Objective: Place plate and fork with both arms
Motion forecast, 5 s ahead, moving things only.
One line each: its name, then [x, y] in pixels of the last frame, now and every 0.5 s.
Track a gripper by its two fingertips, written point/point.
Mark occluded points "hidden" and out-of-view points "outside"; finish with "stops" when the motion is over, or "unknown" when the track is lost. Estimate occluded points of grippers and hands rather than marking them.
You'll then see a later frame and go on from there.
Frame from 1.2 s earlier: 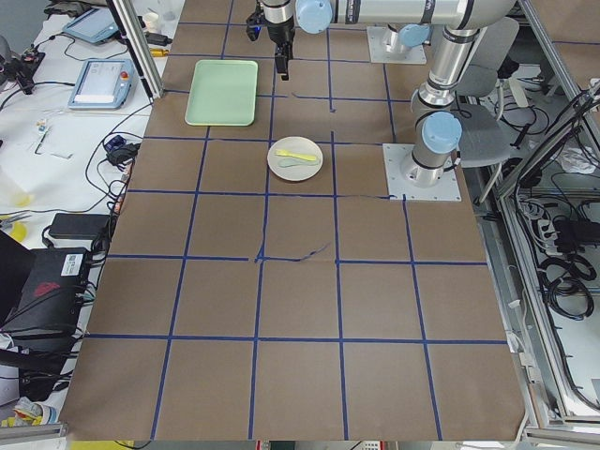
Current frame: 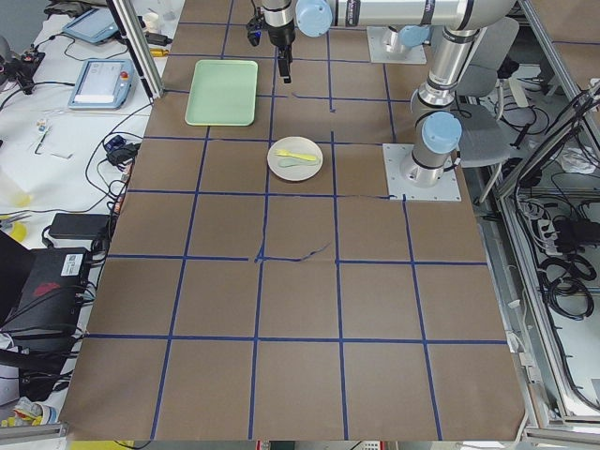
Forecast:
round white plate: [294, 158] [294, 158] [294, 158] [294, 158] [294, 158] [294, 158] [294, 158] [294, 158] [294, 158] [285, 150] [275, 141]
yellow plastic fork: [295, 155] [295, 155] [295, 155] [295, 155] [295, 155] [295, 155] [295, 155] [295, 155] [295, 155] [286, 146] [276, 137]
pale green spoon: [296, 163] [296, 163] [296, 163] [296, 163] [296, 163] [296, 163] [296, 163] [296, 163] [296, 163] [286, 154] [277, 145]
left gripper: [288, 83]/[286, 78] [287, 86]/[286, 80] [287, 88]/[285, 82] [286, 90]/[285, 84] [285, 114]/[284, 109] [285, 140]/[284, 134] [284, 165]/[283, 159] [287, 179]/[287, 172] [291, 192]/[291, 185] [279, 182]/[279, 176] [268, 172]/[268, 167]

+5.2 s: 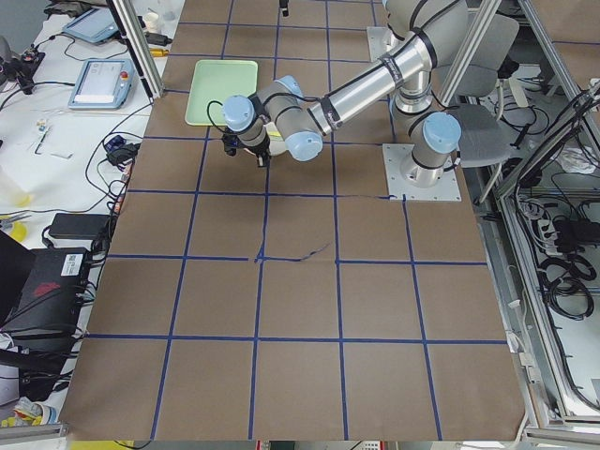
round white plate: [270, 137] [251, 118] [231, 98] [223, 90] stops
left gripper: [262, 167]/[262, 163] [244, 144]/[244, 140] [225, 121]/[225, 118] [218, 110]/[218, 107] [220, 112]/[220, 108] [220, 113]/[220, 107] [221, 127]/[220, 121] [223, 136]/[221, 130] [227, 137]/[226, 132] stops
right gripper: [286, 17]/[285, 12] [287, 18]/[286, 13] [288, 19]/[287, 14] [288, 20]/[287, 15] [287, 20]/[286, 15] [282, 20]/[281, 16] [255, 36]/[255, 31] [237, 53]/[237, 48] [233, 72]/[233, 68] [232, 83]/[232, 79] [232, 84]/[232, 81]

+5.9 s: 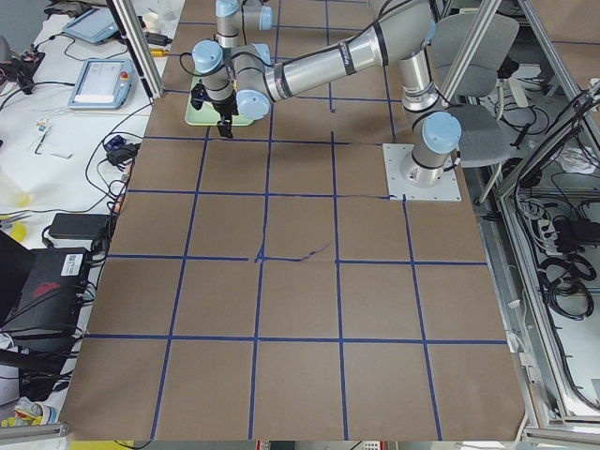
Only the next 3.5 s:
left gripper: [229, 138]/[227, 132] [228, 137]/[226, 132] [228, 137]/[226, 131] [229, 138]/[227, 132] [230, 136]/[228, 130] [234, 125]/[232, 119] [246, 111]/[244, 104] [258, 96]/[257, 90]
right gripper: [232, 86]/[232, 83] [230, 74]/[230, 71] [229, 62]/[229, 59] [232, 66]/[232, 62] [234, 63]/[234, 59] [237, 50]/[237, 45] outside outside

